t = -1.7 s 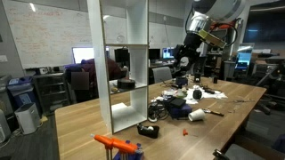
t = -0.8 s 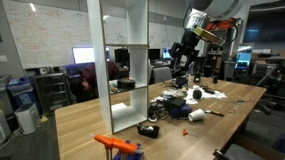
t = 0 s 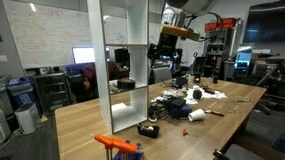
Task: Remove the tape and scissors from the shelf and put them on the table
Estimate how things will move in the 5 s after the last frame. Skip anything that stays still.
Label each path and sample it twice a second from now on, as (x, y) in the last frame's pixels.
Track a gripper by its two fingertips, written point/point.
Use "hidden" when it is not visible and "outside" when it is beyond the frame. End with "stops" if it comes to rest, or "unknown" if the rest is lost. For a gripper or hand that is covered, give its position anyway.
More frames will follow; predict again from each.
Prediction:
black tape roll: (126, 84) (126, 84) (126, 84) (126, 84) (126, 84) (126, 84) (126, 84) (126, 84) (126, 84) (127, 80) (129, 76)
gripper: (169, 71)/(152, 68) (150, 69)/(134, 66) (143, 70)/(129, 66) (139, 72)/(128, 68) (140, 76)/(130, 72) (140, 82)/(130, 78) (139, 86)/(129, 81) (135, 88)/(129, 85) (134, 88)/(130, 86) (134, 84)/(131, 82) (137, 78)/(133, 77)

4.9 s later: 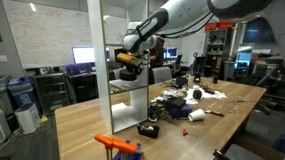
black tape roll: (128, 75) (135, 79) (144, 86) (156, 100) (162, 115) (164, 126) (167, 134) (172, 142) (176, 148) (179, 145) (179, 145)
gripper: (136, 79)/(133, 77) (143, 78)/(139, 77) (156, 85)/(151, 85) (169, 101)/(164, 101) (175, 117)/(169, 116) (178, 130)/(172, 129) (177, 137)/(172, 136) (183, 141)/(178, 140) (185, 140)/(173, 137) (185, 134)/(170, 131) (180, 111)/(165, 108)

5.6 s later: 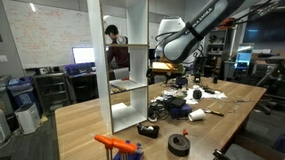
gripper: (166, 84)/(151, 83) (156, 75)/(142, 75) (143, 74)/(130, 75) (136, 77)/(124, 80) (131, 79)/(119, 81) (125, 80)/(114, 83) (123, 80)/(112, 84) (122, 82)/(111, 86) (122, 82)/(112, 86) (129, 78)/(120, 82) (127, 79)/(118, 82)

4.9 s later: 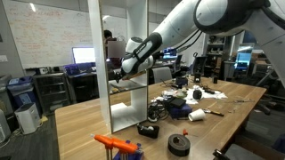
yellow and grey scissors: (116, 88) (116, 88) (116, 88) (116, 88) (117, 88) (120, 88) (125, 87) (134, 87) (145, 89) (157, 94) (169, 103)
gripper: (128, 79)/(118, 82) (124, 80)/(115, 84) (123, 81)/(113, 85) (122, 84)/(113, 88) (119, 85)/(114, 86) (118, 85)/(116, 86) (122, 85)/(120, 85) (131, 85)/(129, 85) (140, 86)/(138, 87) (151, 90)/(150, 91) (166, 100)/(164, 101)

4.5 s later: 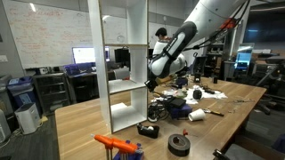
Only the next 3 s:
yellow and grey scissors: (158, 95) (170, 104) (175, 125) (172, 134) stops
gripper: (153, 91)/(151, 92) (167, 100)/(165, 101) (171, 107)/(169, 108) (174, 114)/(170, 115) (177, 112)/(167, 116) stops

